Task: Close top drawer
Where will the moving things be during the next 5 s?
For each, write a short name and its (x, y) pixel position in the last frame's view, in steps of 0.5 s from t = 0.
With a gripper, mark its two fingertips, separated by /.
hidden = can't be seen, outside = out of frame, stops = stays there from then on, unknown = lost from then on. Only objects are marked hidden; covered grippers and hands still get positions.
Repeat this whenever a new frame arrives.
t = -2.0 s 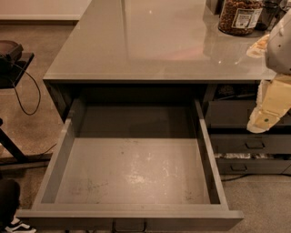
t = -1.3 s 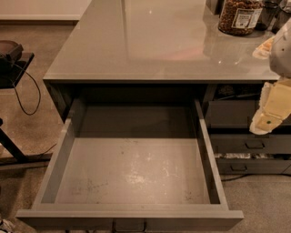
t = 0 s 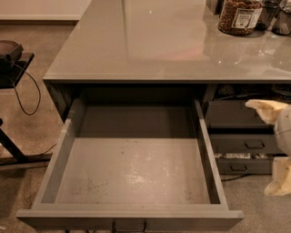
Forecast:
robot gripper: (246, 104)/(266, 193) (240, 101)/(262, 191) (234, 118)/(257, 208) (228, 142)/(252, 227) (227, 162)/(249, 231) (236, 181)/(253, 231) (239, 187)/(255, 231) (225, 197)/(241, 231) (216, 211)/(231, 231) (215, 221)/(229, 231) outside

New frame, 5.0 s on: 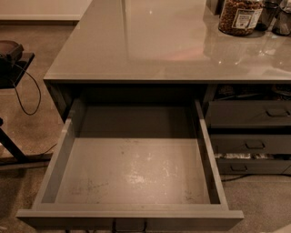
grey top drawer: (133, 160) (133, 160) (133, 160) (133, 160) (133, 159) (134, 152) (134, 146) (134, 143) (135, 137) (135, 126) (135, 122)
robot gripper: outside outside outside outside (206, 223)/(203, 229) (196, 214)/(195, 219) (187, 206)/(186, 210) (175, 196)/(174, 200) (167, 183)/(166, 187) (170, 164)/(169, 167) (171, 157)/(170, 161)

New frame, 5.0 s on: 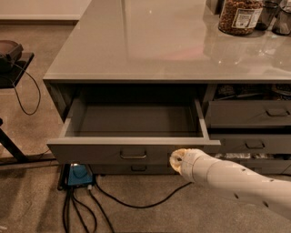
grey top drawer: (135, 122) (135, 121) (135, 119) (136, 117) (136, 116) (136, 114) (136, 112) stops
robot gripper: (171, 157)/(170, 161) (172, 154)/(171, 157) (172, 149)/(171, 153) (173, 145)/(173, 148) (175, 140)/(174, 144) (176, 136)/(175, 139) (176, 131)/(176, 134) (176, 130)/(176, 133) (176, 129)/(176, 132) (177, 127)/(175, 133) (180, 122)/(172, 139)

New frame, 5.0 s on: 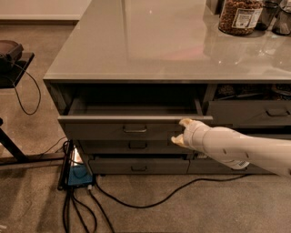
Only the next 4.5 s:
grey top drawer: (136, 111) (136, 106) (136, 106) (136, 106) (136, 106) (136, 106) (136, 106) (135, 104) (136, 102) (137, 101)
robot gripper: (180, 122)/(172, 139) (192, 107)/(170, 151) (191, 107)/(170, 152) (188, 116)/(172, 164) (182, 126)/(173, 161) (178, 130)/(175, 146) (181, 125)/(181, 128) (182, 118)/(182, 121) (181, 116)/(181, 119) (181, 115)/(181, 118)

